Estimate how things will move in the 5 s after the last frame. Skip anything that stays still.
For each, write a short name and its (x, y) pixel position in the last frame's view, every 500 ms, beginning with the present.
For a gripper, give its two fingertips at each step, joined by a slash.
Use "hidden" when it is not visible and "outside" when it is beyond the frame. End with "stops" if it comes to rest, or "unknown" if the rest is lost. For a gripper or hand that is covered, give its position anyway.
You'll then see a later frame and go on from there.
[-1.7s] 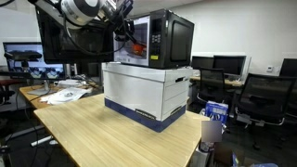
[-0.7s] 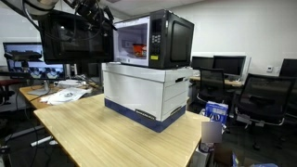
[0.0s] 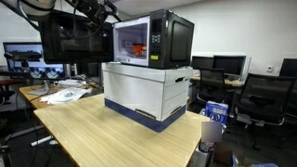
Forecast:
red instant noodle bowl: (140, 50) (140, 50) (140, 50) (140, 50) (140, 50) (141, 50) (144, 51) (143, 50) (141, 48) (135, 46) (128, 45)
gripper: (121, 22)/(112, 37) (128, 28)/(119, 43) (133, 34)/(125, 48) (139, 36)/(130, 49) (141, 39)/(132, 52) (139, 44)/(135, 52) (137, 47)/(136, 49) (138, 46)/(137, 47) (134, 42)/(133, 43) (126, 40)/(125, 41) (117, 38)/(116, 39)

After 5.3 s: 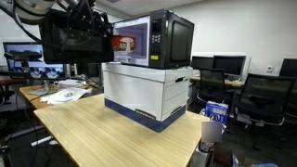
red instant noodle bowl: (123, 44) (124, 44) (124, 45) (126, 46) (130, 52) (134, 62) (140, 67) (146, 69) (149, 70) (150, 75) (151, 79)
gripper: (112, 37)/(111, 39) (106, 38)/(105, 39) (109, 39)/(108, 40) (113, 38)/(112, 40) (117, 42)/(116, 43) (120, 51)/(119, 53) (126, 55)/(125, 57) (132, 57)/(131, 59) (135, 58)/(134, 60) (136, 62)/(135, 63) (137, 64)/(136, 65)

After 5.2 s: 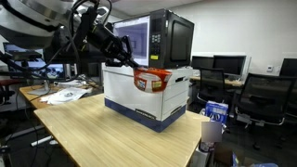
red instant noodle bowl: (152, 80) (154, 87) (153, 93) (152, 101) (152, 109) (153, 119) (154, 127) (155, 130) (154, 131) (154, 136) (153, 140)
gripper: (138, 67)/(137, 69) (139, 74)/(138, 76) (139, 80)/(138, 81) (137, 90)/(136, 91) (138, 96)/(137, 97) (140, 107)/(139, 108) (140, 115)/(139, 116) (140, 117)/(140, 118) (139, 118)/(139, 119) (140, 122)/(139, 123) (140, 122)/(139, 123)

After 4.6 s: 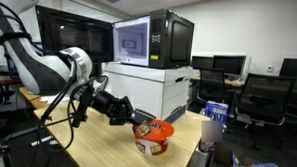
red instant noodle bowl: (154, 137) (153, 141) (152, 145) (151, 149) (148, 153) (146, 156) (146, 157) (147, 157) (147, 159) stops
gripper: (140, 123)/(139, 124) (140, 121)/(140, 122) (142, 123)/(141, 123) (139, 132)/(139, 133) (136, 139)/(136, 140) (136, 139)/(135, 140) (136, 138)/(136, 139) (136, 139)/(136, 139) (138, 135)/(135, 141) (139, 124)/(133, 136) (142, 101)/(134, 113)

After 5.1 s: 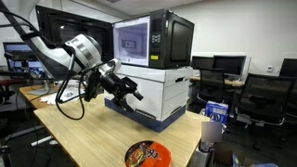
gripper: (142, 99)/(133, 111) (140, 86)/(129, 98) (136, 71)/(127, 84) (133, 66)/(123, 75) (133, 58)/(124, 67) (134, 56)/(125, 65) (125, 56)/(122, 65) (121, 59)/(118, 65) (130, 53)/(122, 57) (134, 46)/(121, 51) (134, 35)/(119, 40)

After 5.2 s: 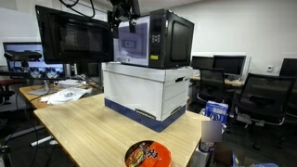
gripper: (132, 33)/(118, 39) (118, 35)/(105, 36) (105, 43)/(94, 42) (102, 41)/(94, 43) (100, 31)/(95, 33) (99, 21)/(94, 23) (98, 18)/(94, 18) (97, 17)/(96, 17) (95, 14)/(95, 14) (94, 10)/(94, 10) (91, 8)/(91, 8)

